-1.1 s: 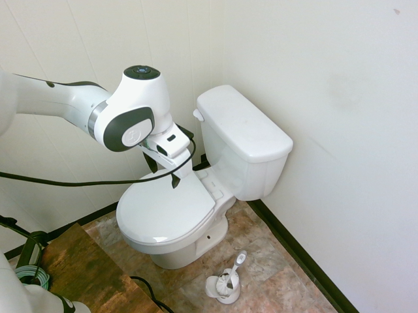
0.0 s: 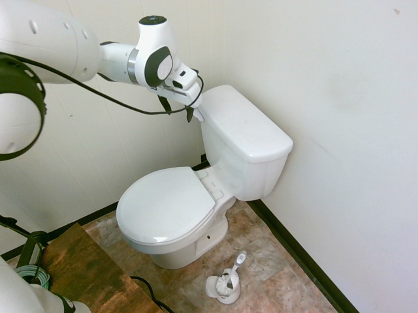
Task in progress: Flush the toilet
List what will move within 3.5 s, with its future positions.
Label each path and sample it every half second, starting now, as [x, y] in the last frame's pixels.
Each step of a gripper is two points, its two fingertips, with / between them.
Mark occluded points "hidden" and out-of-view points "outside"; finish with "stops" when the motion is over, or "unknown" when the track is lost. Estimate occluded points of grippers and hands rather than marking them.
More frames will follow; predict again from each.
robot gripper: [170, 115]/[189, 123] [175, 108]/[193, 115] [180, 107]/[194, 112] [187, 107]/[194, 110] [194, 110]/[195, 110] [194, 116]/[195, 117] [194, 114]/[195, 115] [186, 107]/[188, 107]

